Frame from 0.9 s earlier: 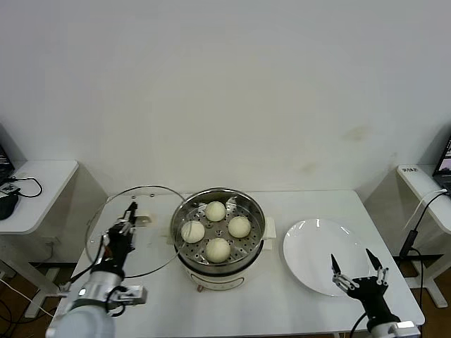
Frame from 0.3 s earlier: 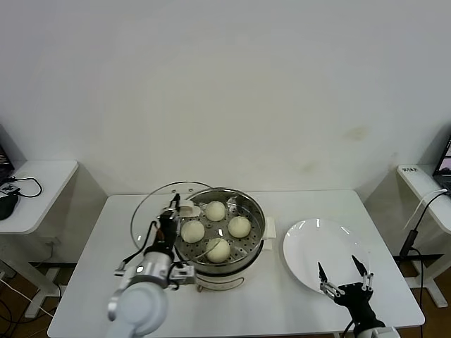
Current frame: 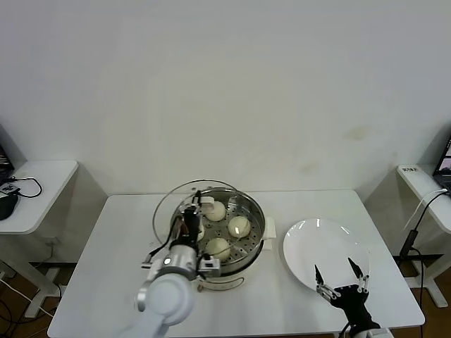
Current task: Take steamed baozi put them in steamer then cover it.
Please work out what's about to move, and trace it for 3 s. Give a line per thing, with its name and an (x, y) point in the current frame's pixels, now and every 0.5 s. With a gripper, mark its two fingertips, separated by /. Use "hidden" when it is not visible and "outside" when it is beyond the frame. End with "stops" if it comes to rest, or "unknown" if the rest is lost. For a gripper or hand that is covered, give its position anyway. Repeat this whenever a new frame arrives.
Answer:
glass lid with cream handle: (200, 220) (216, 224) stops
robot's left gripper: (200, 193)/(200, 195) (220, 196)/(221, 198) (223, 202)/(223, 204) (221, 200)/(221, 202) (220, 202)/(220, 204) (221, 197)/(222, 211) (207, 207)/(217, 229)

